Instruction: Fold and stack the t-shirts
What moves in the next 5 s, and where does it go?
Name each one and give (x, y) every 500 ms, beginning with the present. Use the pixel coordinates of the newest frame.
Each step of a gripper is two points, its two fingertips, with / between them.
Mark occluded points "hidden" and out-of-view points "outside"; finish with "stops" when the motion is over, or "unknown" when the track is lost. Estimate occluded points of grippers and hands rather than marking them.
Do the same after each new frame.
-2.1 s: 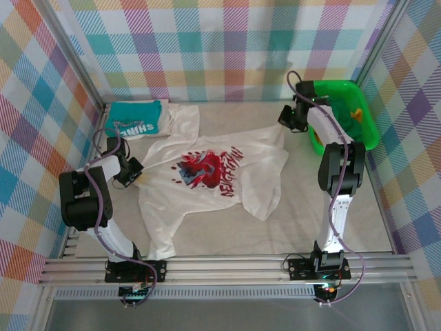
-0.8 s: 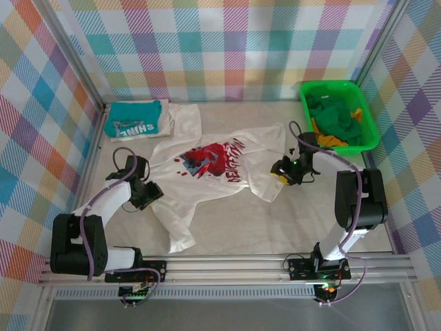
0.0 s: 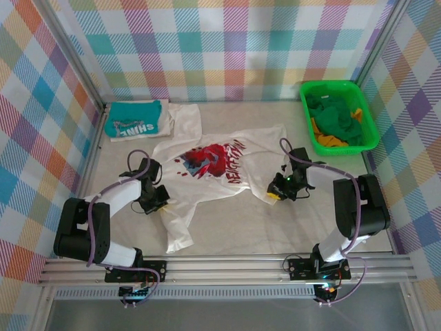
robot's left gripper: (163, 206)/(163, 206) (155, 202)/(155, 202) (156, 203)/(156, 203) (156, 204)/(156, 204) (153, 203)/(153, 203) (143, 196)/(144, 195) (144, 195)/(144, 195) (142, 192)/(145, 191) (150, 176)/(152, 175) (165, 161)/(166, 160) (176, 147)/(178, 146)
robot's right gripper: (268, 193)/(270, 195) (275, 187)/(278, 189) (267, 197)/(271, 200) (265, 199)/(269, 202) (273, 195)/(274, 196) (295, 178)/(295, 178) (297, 175)/(297, 175) (297, 178)/(301, 181) (280, 158)/(282, 159) (275, 144)/(275, 145) (284, 128)/(285, 129)

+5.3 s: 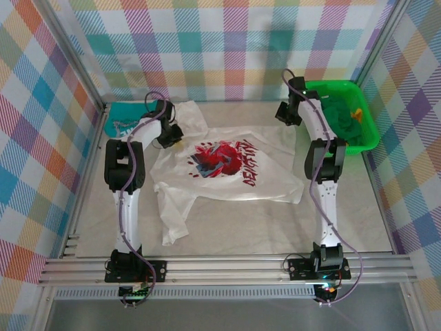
robot's left gripper: (176, 142)/(178, 141) (164, 165)/(173, 161) (184, 226)/(195, 229) (179, 230)/(189, 232) (182, 230)/(182, 230) (170, 210)/(170, 210) (150, 223)/(150, 223) (147, 220)/(148, 220) (138, 215)/(138, 214) (146, 227)/(146, 227) (148, 181)/(148, 180)
robot's right gripper: (283, 120)/(283, 120) (268, 153)/(273, 154) (272, 187)/(281, 189) (271, 185)/(282, 187) (271, 186)/(283, 188) (276, 186)/(291, 189) (288, 193)/(300, 203) (289, 197)/(296, 204) (305, 187)/(305, 188) (299, 197)/(299, 197) (302, 180)/(303, 180)

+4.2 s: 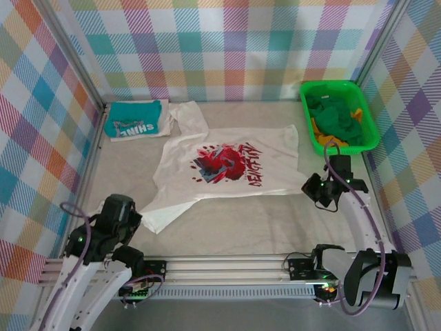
white t-shirt with red print: (220, 165) (221, 163) (222, 160) (220, 157) (218, 154) (219, 161) (220, 162) (222, 159) stops
robot's left gripper: (135, 218)/(135, 218) (149, 214)/(150, 214) (155, 169)/(155, 169) (160, 132)/(160, 132) (144, 143)/(144, 142) (132, 172)/(133, 172) (154, 148)/(154, 148) (159, 131)/(159, 131) (167, 127)/(169, 127) (158, 145)/(172, 141) (149, 186)/(162, 181)
robot's right gripper: (305, 190)/(305, 190) (297, 195)/(298, 195) (303, 176)/(303, 176) (302, 164)/(303, 164) (306, 172)/(306, 172) (304, 191)/(305, 192) (300, 179)/(301, 179) (299, 170)/(299, 170) (294, 161)/(295, 162) (285, 153)/(294, 157) (284, 184)/(297, 190)

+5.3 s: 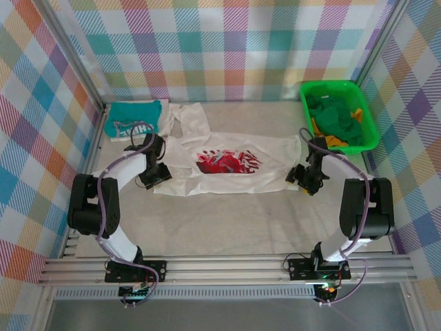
white t-shirt with red print: (223, 158) (222, 158) (221, 165) (221, 173) stops
robot's left gripper: (154, 185)/(165, 180) (158, 187)/(158, 187) (149, 185)/(149, 185) (140, 201)/(152, 195) (148, 186)/(158, 180) (152, 179)/(159, 175) (151, 179)/(158, 176) (157, 169)/(157, 169) (194, 147)/(194, 147) (197, 146)/(209, 147) (165, 179)/(178, 176)
robot's right gripper: (289, 182)/(302, 190) (293, 185)/(294, 185) (297, 189)/(298, 189) (293, 198)/(302, 204) (278, 173)/(289, 179) (273, 167)/(283, 173) (271, 168)/(281, 174) (270, 166)/(280, 172) (270, 165)/(280, 171) (270, 162)/(280, 168) (275, 171)/(276, 172)

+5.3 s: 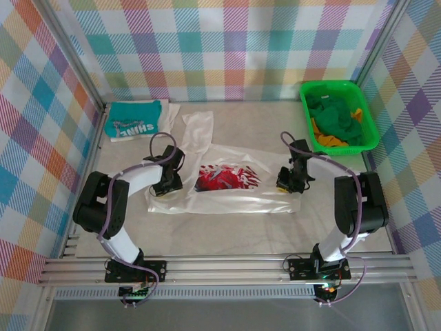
robot's left gripper: (162, 190)/(174, 187) (170, 199)/(182, 195) (173, 128)/(187, 123) (185, 124)/(196, 120) (186, 123)/(197, 117) (195, 117)/(196, 116) (195, 111)/(195, 111) (189, 92)/(189, 92) (175, 98)/(186, 95) (174, 135)/(188, 132) (169, 162)/(180, 157)
robot's right gripper: (280, 187)/(281, 188) (283, 194)/(285, 195) (281, 149)/(285, 152) (273, 145)/(280, 148) (267, 146)/(274, 149) (266, 145)/(273, 149) (270, 140)/(277, 144) (279, 140)/(289, 144) (280, 142)/(290, 146) (286, 146)/(297, 151) (282, 149)/(292, 154)

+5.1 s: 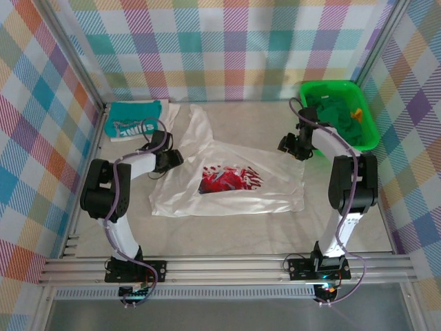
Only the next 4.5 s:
white t-shirt with red print: (223, 174) (223, 177) (223, 177) (223, 177) (223, 177) (222, 174) (222, 170) (222, 170) (221, 169) (214, 167)
robot's left gripper: (168, 166)/(179, 161) (167, 159)/(180, 154) (183, 109)/(198, 107) (189, 120)/(201, 117) (198, 114)/(198, 113) (197, 101)/(197, 101) (196, 98)/(196, 98) (195, 98)/(195, 98) (190, 100)/(190, 100) (172, 99)/(172, 99)
robot's right gripper: (282, 150)/(293, 155) (278, 150)/(288, 155) (269, 148)/(279, 153) (266, 147)/(276, 152) (279, 145)/(288, 150) (292, 146)/(303, 151) (291, 151)/(302, 155) (290, 147)/(301, 150) (287, 141)/(299, 144) (279, 137)/(291, 140)

